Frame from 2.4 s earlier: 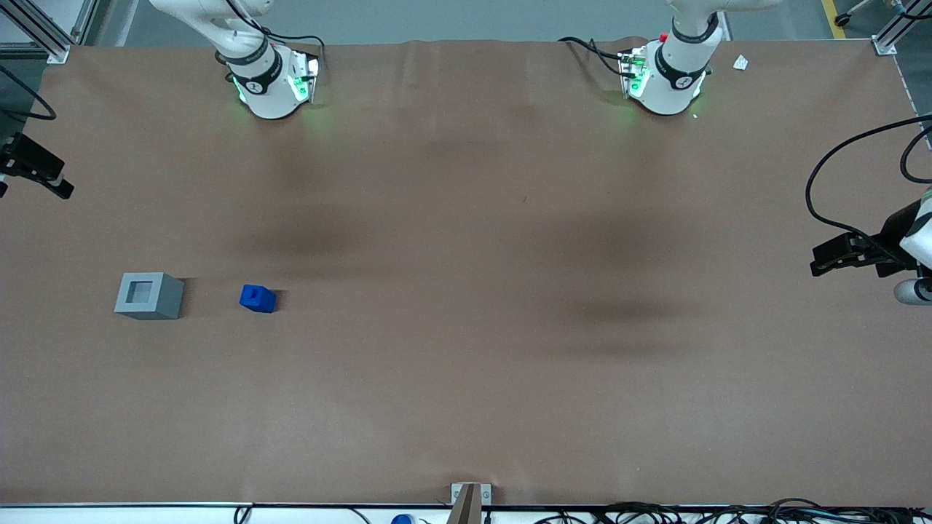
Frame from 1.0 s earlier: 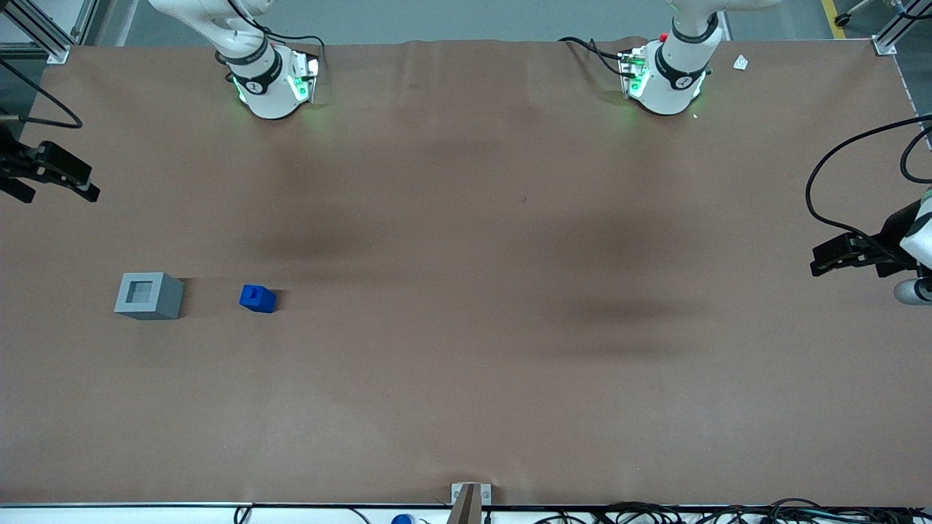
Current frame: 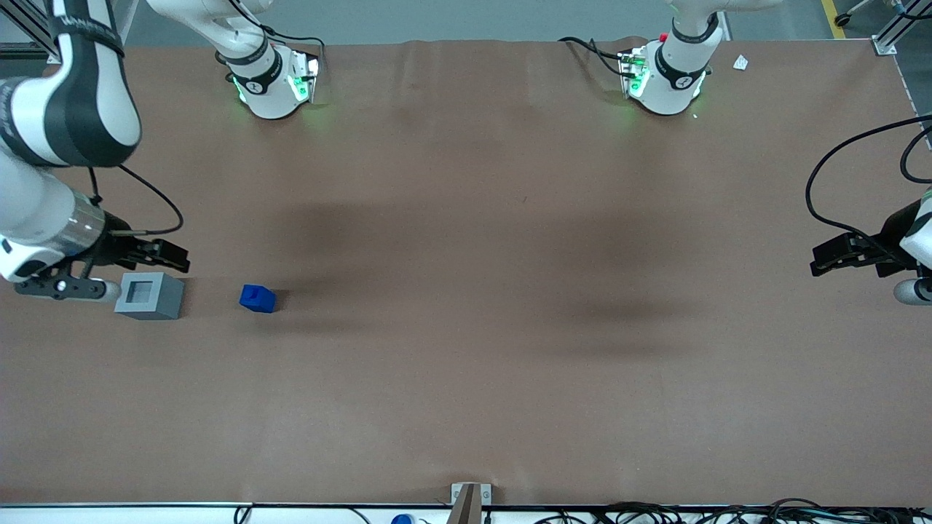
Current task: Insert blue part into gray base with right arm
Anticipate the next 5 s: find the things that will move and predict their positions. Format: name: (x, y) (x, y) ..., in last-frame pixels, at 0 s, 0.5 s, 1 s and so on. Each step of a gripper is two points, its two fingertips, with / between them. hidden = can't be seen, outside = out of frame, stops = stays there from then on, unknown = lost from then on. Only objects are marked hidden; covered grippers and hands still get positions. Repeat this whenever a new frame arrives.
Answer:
blue part: (258, 298) (258, 298) (258, 298) (258, 298) (258, 298) (257, 298) (255, 298) (230, 300) (189, 291) (158, 287) (133, 288)
gripper: (138, 266)/(186, 268) (185, 290)/(227, 293) (218, 298)/(257, 300) (228, 299)/(266, 301) (233, 296)/(269, 298) (242, 298)/(264, 299) (242, 299)/(262, 300) (213, 298)/(234, 300) (171, 289)/(192, 290) (136, 285)/(157, 286) (111, 287)/(133, 287)

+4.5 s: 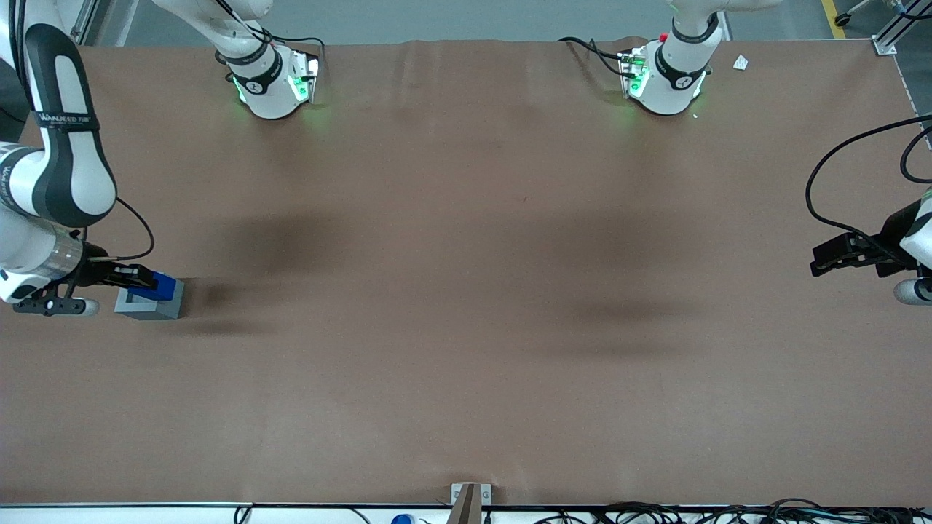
blue part: (156, 287) (132, 288) (130, 289) (131, 289) (131, 290) (131, 290) (131, 290) (131, 290) (132, 289) stops
gripper: (134, 285)/(155, 286) (109, 287)/(130, 287) (104, 288)/(125, 288) (105, 289)/(126, 289) (108, 289)/(129, 289) (107, 289)/(128, 290) (107, 289)/(128, 289) (108, 288)/(129, 289) (110, 287)/(130, 287) (118, 283)/(138, 283) (107, 283)/(144, 283)

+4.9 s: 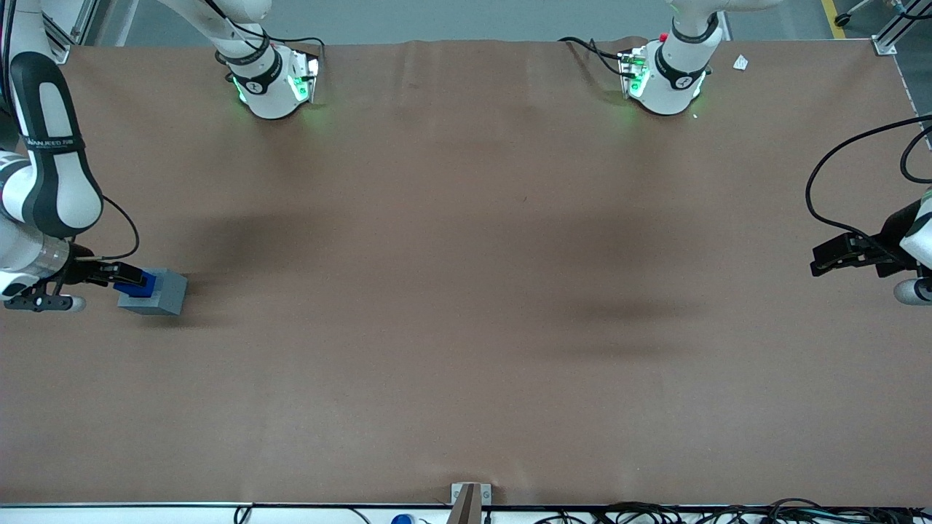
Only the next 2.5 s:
gripper: (110, 283)/(144, 283) (94, 281)/(135, 280) (84, 267)/(129, 263) (98, 251)/(145, 249) (77, 223)/(129, 219) (19, 201)/(81, 198)

